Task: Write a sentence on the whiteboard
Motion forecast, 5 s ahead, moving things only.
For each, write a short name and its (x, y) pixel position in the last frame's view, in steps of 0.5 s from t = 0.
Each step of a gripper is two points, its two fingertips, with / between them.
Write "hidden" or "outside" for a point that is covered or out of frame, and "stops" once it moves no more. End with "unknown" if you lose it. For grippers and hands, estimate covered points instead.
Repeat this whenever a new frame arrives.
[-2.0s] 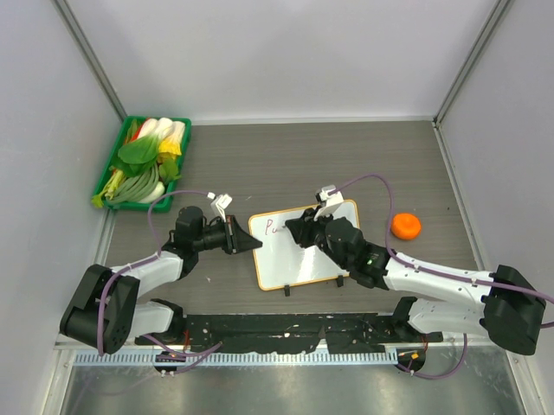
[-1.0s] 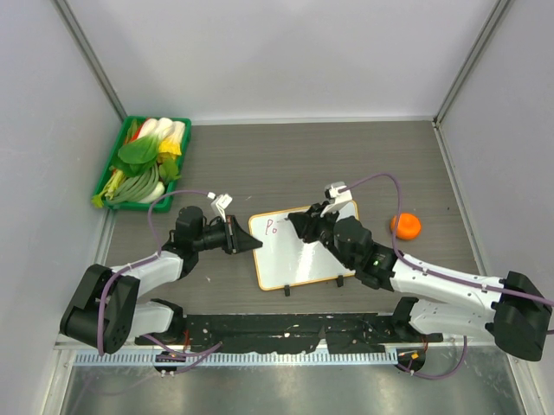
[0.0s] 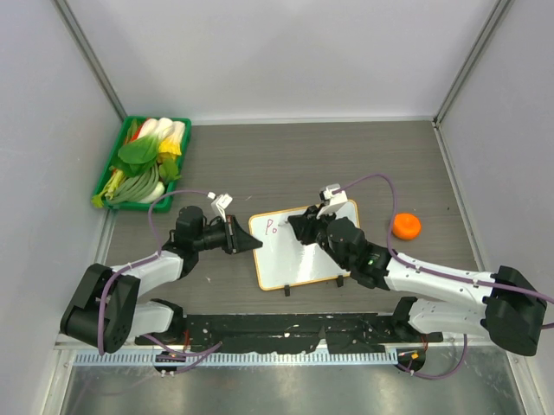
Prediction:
marker pen: (299, 219) (299, 222) (299, 224) (303, 219) (305, 220) (304, 220) (304, 224) (305, 222) (304, 216) (306, 214) (313, 214)
robot's right gripper: (291, 217)/(296, 216) (292, 221)/(297, 219) (291, 222)/(296, 221) (294, 219)/(299, 217) (296, 219)/(301, 218) (296, 218)/(301, 217) (296, 221)/(301, 220) (296, 224)/(301, 223) (296, 213)/(301, 212) (296, 214)/(302, 213) (305, 208)/(310, 207)

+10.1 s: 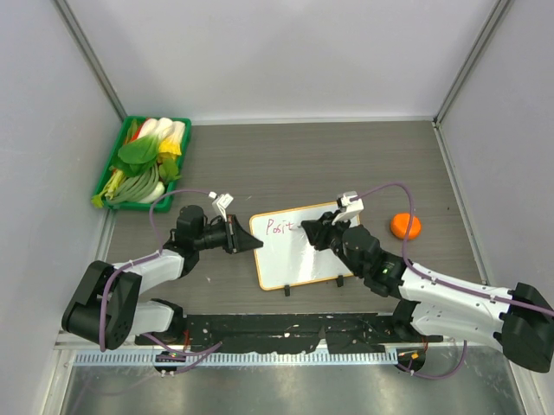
marker pen: (312, 223) (314, 221) (316, 219) (316, 220) (317, 223) (316, 221) (315, 216) (318, 214) (321, 214) (319, 218) (321, 221)
robot's right gripper: (304, 222)/(309, 220) (307, 220)/(312, 219) (308, 217)/(314, 216) (310, 217)/(315, 216) (310, 222)/(315, 221) (309, 220)/(314, 219) (309, 214)/(314, 213) (309, 214)/(314, 213) (312, 212)/(317, 212) (312, 217)/(317, 216) (314, 220)/(319, 219)

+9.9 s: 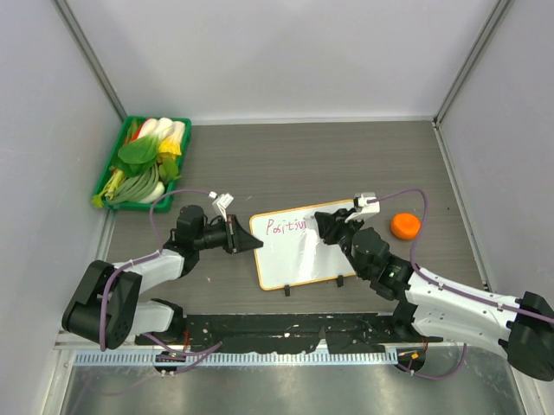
robot's right gripper: (317, 213)/(322, 213) (320, 213)/(325, 213) (322, 211)/(327, 211) (321, 215)/(326, 214) (325, 216)/(330, 215) (327, 214)/(332, 214) (323, 213)/(328, 213) (325, 216)/(330, 216) (325, 221)/(330, 221) (328, 219)/(333, 219) (327, 213)/(332, 213)

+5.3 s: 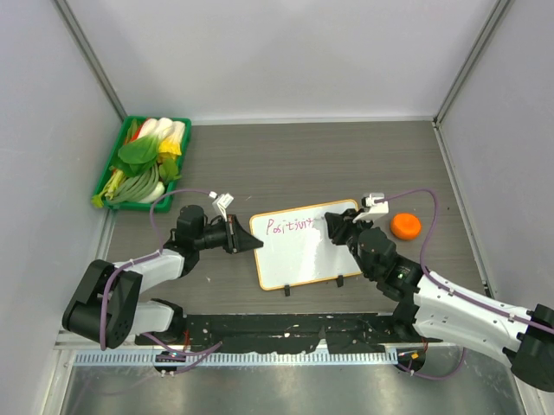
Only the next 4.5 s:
marker pen: (335, 214) (337, 218) (338, 218) (339, 217) (338, 220) (335, 226) (335, 225) (338, 220) (343, 216) (347, 211)
robot's right gripper: (328, 214)/(333, 214) (331, 219)/(336, 219) (332, 216)/(337, 216) (332, 214)/(338, 215) (332, 219)/(337, 219) (329, 224)/(334, 224) (327, 226)/(332, 225) (329, 218)/(334, 217) (338, 209)/(343, 208) (336, 209)/(341, 209)

